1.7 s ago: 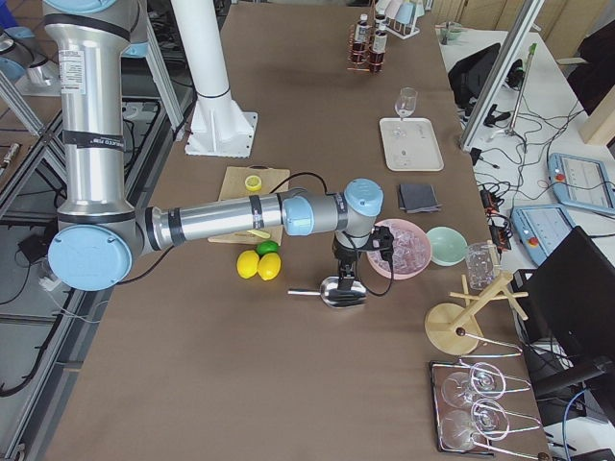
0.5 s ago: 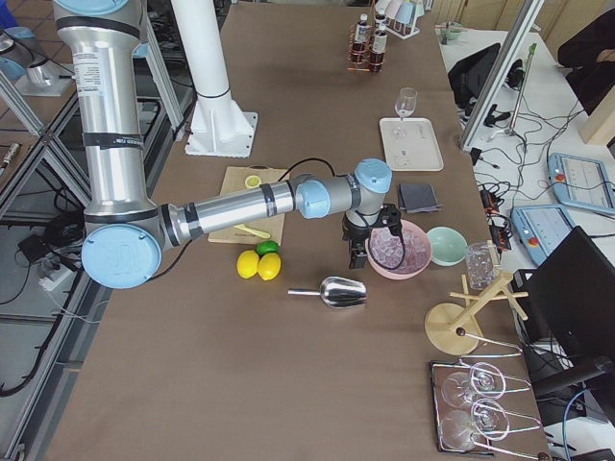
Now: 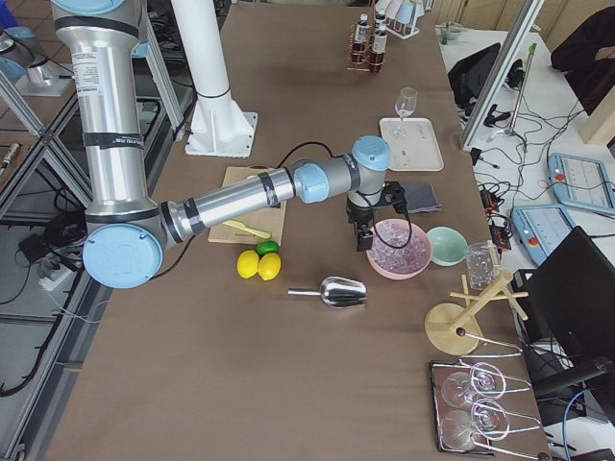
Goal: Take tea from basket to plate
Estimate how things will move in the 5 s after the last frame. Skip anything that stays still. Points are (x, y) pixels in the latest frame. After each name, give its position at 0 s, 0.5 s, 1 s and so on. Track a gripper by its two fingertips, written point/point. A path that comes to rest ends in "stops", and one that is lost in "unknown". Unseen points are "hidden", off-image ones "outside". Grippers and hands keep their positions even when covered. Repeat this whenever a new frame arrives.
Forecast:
robot's right gripper: (351, 224)/(360, 250) (350, 215)/(358, 241) (342, 218)/(348, 246) (339, 224)/(344, 253) (343, 230)/(346, 259) (345, 233)/(348, 262) (345, 233)/(349, 263) (344, 240)/(346, 270) (343, 241)/(346, 270) (343, 224)/(351, 252) (341, 187)/(353, 212)

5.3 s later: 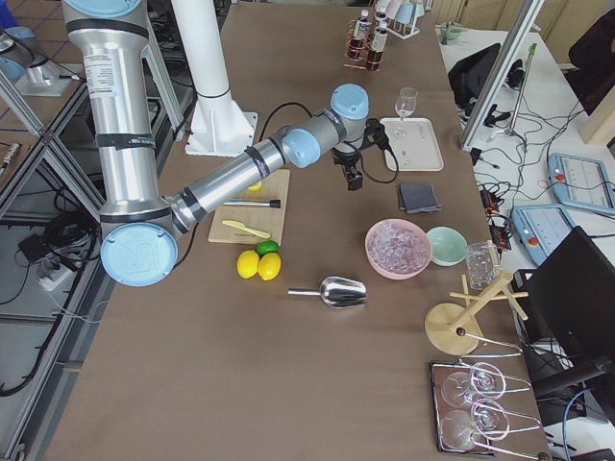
copper wire basket: (365, 42) (364, 47) (362, 51) (360, 55) (357, 59) (352, 67) (341, 76) (330, 84) (326, 95) (326, 105) (323, 110)
tea bottle with white cap: (377, 47) (378, 51) (376, 55) (373, 59) (370, 64) (363, 73) (354, 83) (345, 92) (343, 104) (342, 114) (339, 120)
tea bottle with white cap: (358, 36) (358, 41) (355, 44) (352, 48) (349, 52) (346, 60) (335, 69) (323, 77) (318, 91) (316, 104) (313, 109)
tea bottle with white cap: (377, 33) (375, 36) (373, 39) (371, 41) (370, 46) (370, 54) (357, 63) (345, 71) (339, 83) (337, 93) (334, 98)
robot's left gripper: outside outside outside (367, 9)/(362, 9) (372, 6)/(366, 6) (364, 17)/(358, 17) (357, 26)/(351, 27) (348, 33)/(342, 34) (336, 47)/(330, 48) (329, 58)/(323, 59) (326, 62)/(320, 63)
robot's right gripper: (338, 163)/(351, 186) (343, 158)/(359, 180) (348, 167)/(364, 187) (346, 170)/(361, 191) (343, 174)/(358, 195) (342, 174)/(357, 196) (342, 173)/(358, 194) (342, 173)/(358, 193) (341, 173)/(357, 194) (337, 168)/(354, 187) (336, 136)/(354, 153)

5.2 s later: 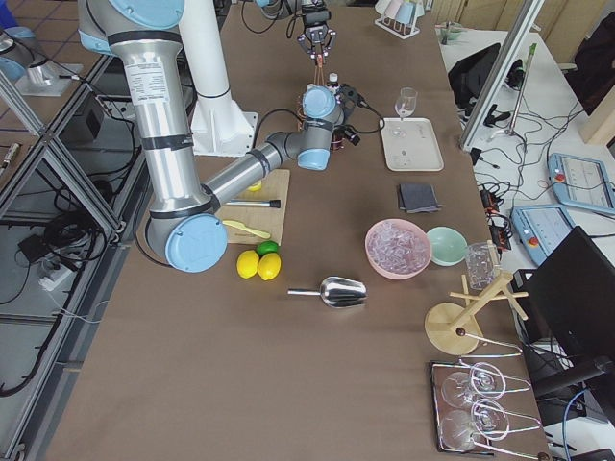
tea bottle with white cap: (337, 122) (325, 125) (324, 125) (324, 125) (324, 125) (324, 125) (326, 123) (327, 121) (328, 117) (329, 106) (339, 100)
robot's right gripper: (334, 125)/(353, 141) (327, 102)/(347, 116) (319, 93)/(339, 106) (313, 95)/(332, 107) (314, 96)/(331, 107) (319, 96)/(335, 106) (323, 99)/(334, 105) (327, 99)/(334, 103) (331, 92)/(338, 96) (329, 78)/(336, 82) (340, 67)/(348, 71)

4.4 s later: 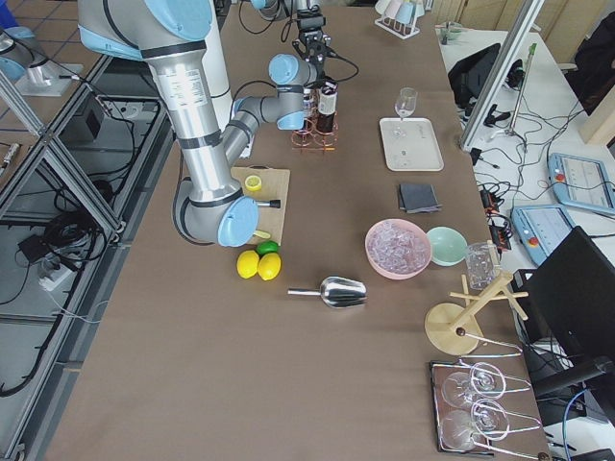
copper wire basket: (314, 115) (314, 115) (315, 115) (316, 114) (317, 114) (318, 107) (321, 94) (324, 80) (332, 69) (344, 59) (355, 49)
tea bottle with white cap: (327, 108) (337, 101) (354, 100) (378, 107) (402, 113) (415, 120) (416, 125) (417, 130) stops
tea bottle with white cap: (305, 115) (305, 115) (305, 115) (306, 113) (306, 112) (308, 105) (311, 92) (315, 78) (323, 66) (335, 56) (347, 45)
tea bottle with white cap: hidden hidden (324, 106) (323, 104) (323, 103) (324, 96) (328, 83) (331, 70) (339, 58) (352, 48) (365, 38)
robot's left gripper: (316, 70)/(311, 71) (316, 70)/(310, 71) (316, 70)/(310, 71) (316, 70)/(311, 71) (318, 69)/(312, 70) (322, 64)/(316, 64) (332, 51)/(326, 52) (335, 33)/(329, 34) (337, 17)/(331, 17) (346, 0)/(341, 1) outside
robot's right gripper: (329, 80)/(336, 84) (337, 68)/(344, 73) (356, 66)/(363, 70) (388, 74)/(395, 78) (412, 84)/(418, 89) (428, 92)/(434, 96) (431, 103)/(437, 107) (423, 104)/(428, 108) (424, 101)/(430, 106) (418, 96)/(434, 106) (418, 91)/(435, 103)

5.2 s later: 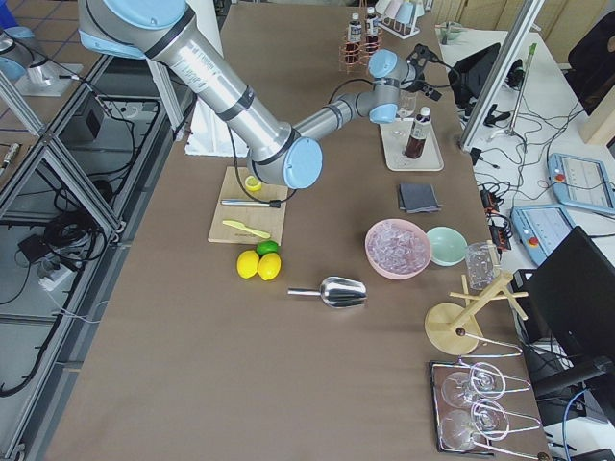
copper wire basket: (360, 45) (362, 42) (368, 34) (376, 26) (382, 21) (387, 16) (379, 19) (372, 26) (371, 32) (370, 38) (371, 41)
tea bottle with white cap: (353, 40) (354, 37) (360, 30) (368, 22) (374, 17) (379, 13) (372, 13) (366, 18) (365, 26) (363, 32) (362, 36)
tea bottle with white cap: (371, 34) (372, 34) (378, 29) (386, 22) (392, 17) (398, 12) (389, 13) (381, 18) (380, 25) (380, 30) (380, 32)
robot's right gripper: (422, 85)/(438, 97) (417, 72)/(434, 86) (395, 81)/(411, 97) (395, 118)/(409, 139) (367, 155)/(376, 180) (337, 205)/(344, 232) (329, 253)/(331, 283) (328, 258)/(330, 289) (327, 261)/(328, 292) (325, 265)/(325, 296) (326, 270)/(325, 303)

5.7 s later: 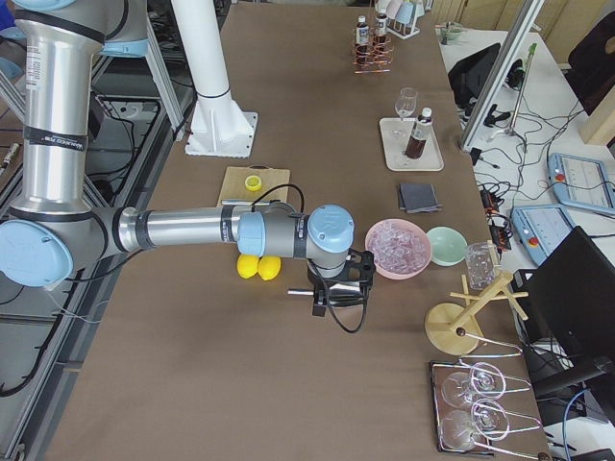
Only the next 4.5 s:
robot's left gripper: outside outside/(369, 0) outside/(368, 0) outside outside outside outside outside outside outside

